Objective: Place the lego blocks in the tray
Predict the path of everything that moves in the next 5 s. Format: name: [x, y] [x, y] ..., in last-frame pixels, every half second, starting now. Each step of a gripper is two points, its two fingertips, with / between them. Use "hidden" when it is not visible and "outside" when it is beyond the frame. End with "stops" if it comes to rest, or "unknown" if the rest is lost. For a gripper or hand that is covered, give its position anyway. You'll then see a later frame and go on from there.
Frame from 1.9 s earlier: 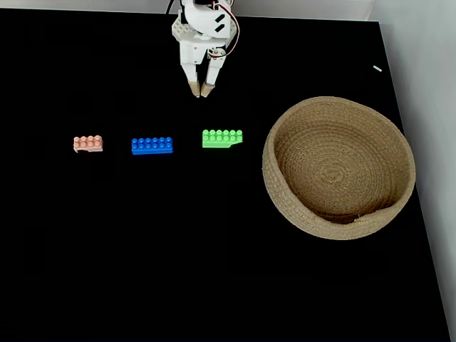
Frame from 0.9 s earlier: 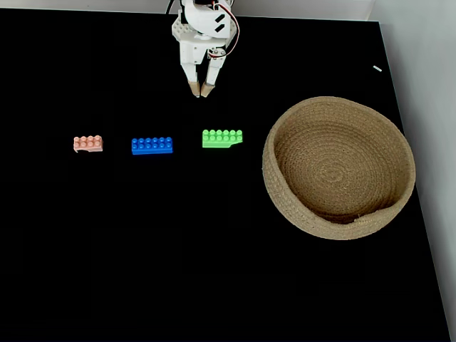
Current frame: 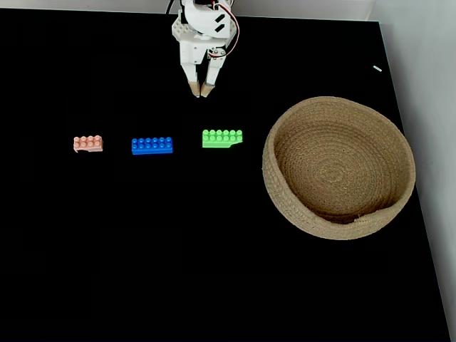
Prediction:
green lego block: [222, 139] [222, 139] [222, 139] [222, 139] [222, 139] [222, 138] [227, 131] [239, 117] [309, 130] [366, 187] [372, 190]
white robot gripper: [197, 95]/[204, 95] [202, 101]/[207, 100] [210, 109]/[228, 122] [207, 117]/[217, 140] [205, 124]/[207, 153] [212, 130]/[213, 151] [219, 127]/[224, 143] [227, 114]/[241, 131] [299, 138]/[323, 140] [316, 150]/[375, 140] [187, 118]/[209, 145]

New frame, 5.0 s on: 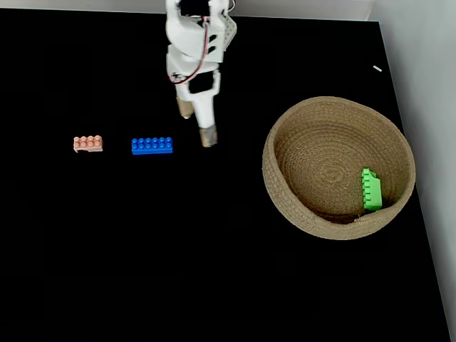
blue lego block: [152, 146] [152, 146] [152, 143] [152, 140] [189, 141] [273, 152] [323, 173] stops
white robot gripper: [187, 118]/[209, 145] [140, 118]/[142, 148] [143, 124]/[145, 148] [147, 130]/[149, 149] [184, 138]/[193, 151] [263, 146]/[290, 153] [306, 145]/[358, 139] [153, 120]/[170, 141] [101, 116]/[107, 143] [88, 122]/[90, 149] [86, 130]/[86, 156]

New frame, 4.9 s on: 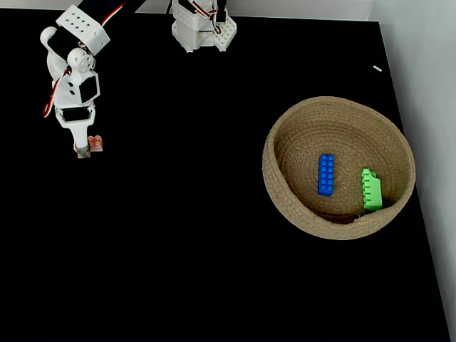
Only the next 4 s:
pink lego block: [88, 144] [91, 143] [94, 143] [159, 149] [223, 156] [288, 162] [291, 160] stops
white robot gripper: [85, 129]/[84, 157] [90, 134]/[92, 155] [96, 138]/[99, 152] [152, 137]/[161, 147] [208, 136]/[222, 143] [264, 135]/[284, 138] [216, 120]/[227, 121] [194, 102]/[200, 101] [197, 95]/[204, 95]

